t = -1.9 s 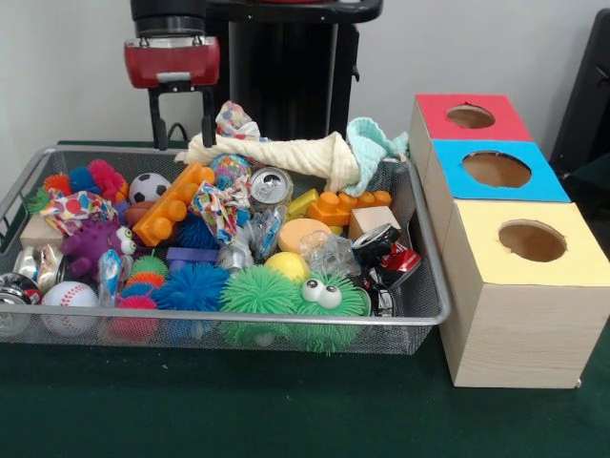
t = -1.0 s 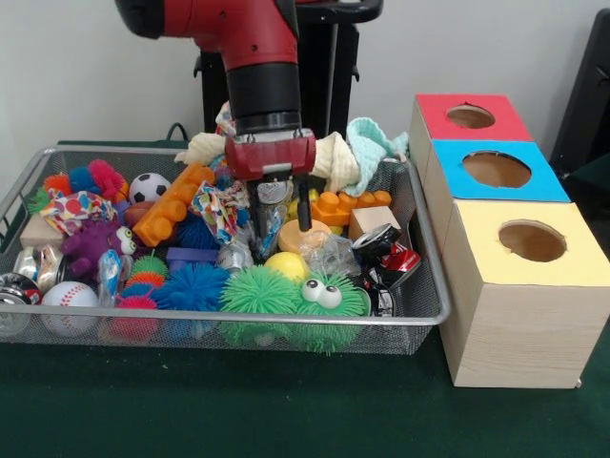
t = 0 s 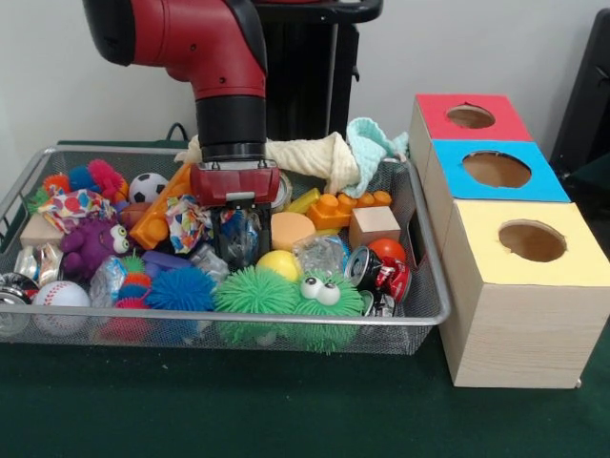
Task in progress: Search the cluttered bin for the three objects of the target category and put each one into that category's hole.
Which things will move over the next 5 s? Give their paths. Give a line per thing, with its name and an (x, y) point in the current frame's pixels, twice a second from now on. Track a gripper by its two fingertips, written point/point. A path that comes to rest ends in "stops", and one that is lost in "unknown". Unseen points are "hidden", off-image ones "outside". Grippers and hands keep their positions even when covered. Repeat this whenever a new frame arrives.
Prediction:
crumpled clear and blue plastic: (240, 238) (234, 238) (207, 230) (183, 225) (158, 219) (153, 227) stops
long orange toy brick: (167, 205) (164, 205) (150, 202) (143, 197) (143, 190) (150, 186) stops
crumpled polka-dot wrapper: (190, 222) (184, 225) (155, 220) (129, 219) (115, 209) (120, 196) stops
silver plastic toy: (211, 263) (207, 264) (203, 264) (193, 261) (191, 252) (217, 259) stops
purple block: (167, 265) (164, 266) (159, 269) (151, 274) (152, 276) (159, 272) stops
gripper: (257, 258)/(225, 261) (251, 260)/(220, 263) (227, 244)/(201, 251) (200, 242)/(176, 251) (170, 233)/(142, 240) (148, 177)/(122, 181) (147, 120)/(116, 117) (128, 111)/(95, 107) (137, 119)/(103, 115) (183, 140)/(150, 139) (216, 154)/(184, 154)

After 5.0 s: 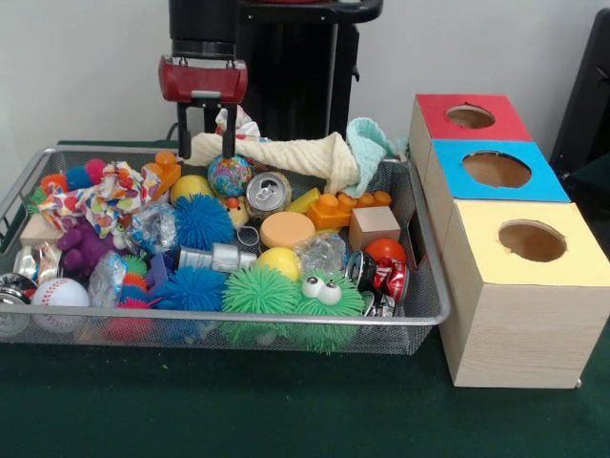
gripper: (217, 155)/(185, 155) (232, 164)/(200, 164) (240, 174)/(209, 173) (250, 188)/(219, 187) (266, 197)/(235, 198) (266, 195)/(236, 196) (254, 187)/(224, 189) (248, 179)/(217, 181) (245, 179)/(214, 181) (233, 178)/(202, 179) (214, 181)/(183, 179)

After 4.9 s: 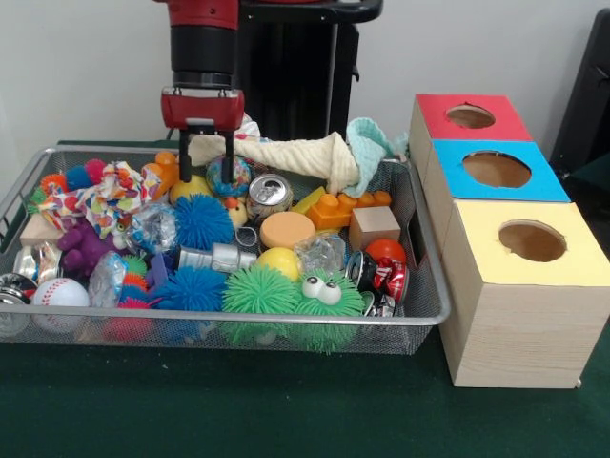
gripper: (216, 180)/(186, 179) (203, 182)/(172, 179) (216, 182)/(185, 179) (226, 175)/(194, 173) (226, 175)/(195, 173) (227, 183)/(195, 180) (234, 197)/(203, 194) (240, 200)/(209, 198) (240, 207)/(211, 204) (237, 207)/(208, 205) (233, 208)/(204, 204)

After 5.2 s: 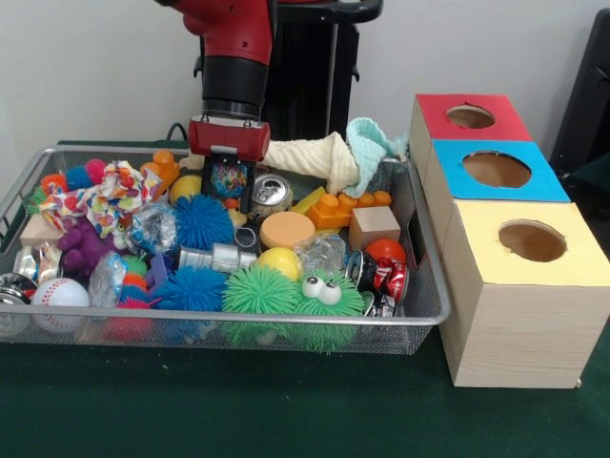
globe ball: (230, 177) (231, 178) (233, 178) (238, 174) (240, 170) (240, 169) (242, 168) (245, 169) (242, 171) (241, 175) (243, 177)
silver and gold soda can: (269, 196) (269, 196) (270, 196) (276, 197) (279, 197) (278, 197) (279, 197) (281, 197) stops
gripper: (234, 209)/(205, 205) (236, 210)/(206, 207) (239, 209)/(209, 206) (241, 207)/(222, 206) (240, 197)/(240, 197) (239, 188)/(239, 188) (233, 187)/(233, 187) (245, 188)/(216, 189) (242, 194)/(213, 196) (243, 207)/(215, 210) (244, 214)/(214, 216)

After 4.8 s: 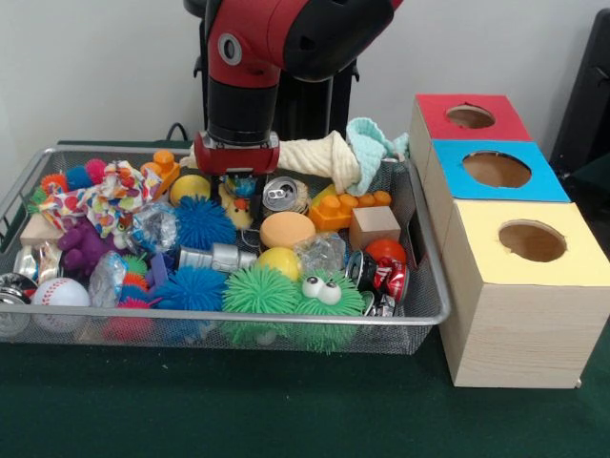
silver and gold soda can: (284, 197) (285, 196) (286, 196) (286, 196) (288, 195) (292, 194) (302, 189) (304, 188) (287, 195) stops
gripper: (244, 215)/(215, 216) (245, 213)/(216, 215) (235, 214)/(232, 214) (235, 215)/(235, 215) (250, 214)/(221, 216) (250, 214)/(221, 217) (261, 211)/(233, 215) (278, 171)/(251, 175) (262, 154)/(234, 156) (242, 157)/(212, 158) (244, 157)/(215, 157)

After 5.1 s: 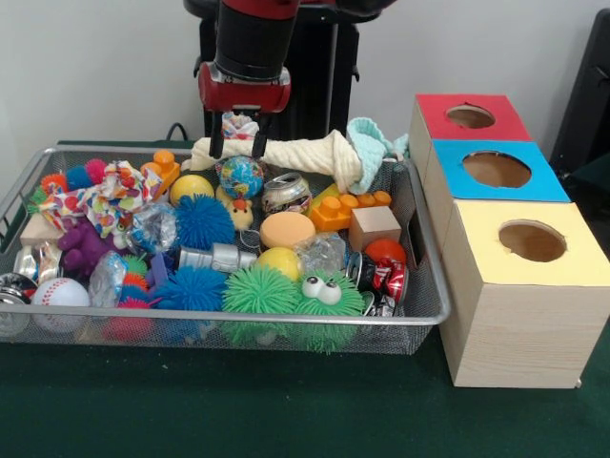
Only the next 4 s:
gripper: (246, 154)/(216, 154) (245, 144)/(214, 143) (235, 153)/(204, 152) (229, 158)/(197, 155) (231, 160)/(199, 157) (237, 165)/(205, 162) (239, 168)/(207, 165) (235, 172)/(204, 169) (234, 182)/(203, 179)

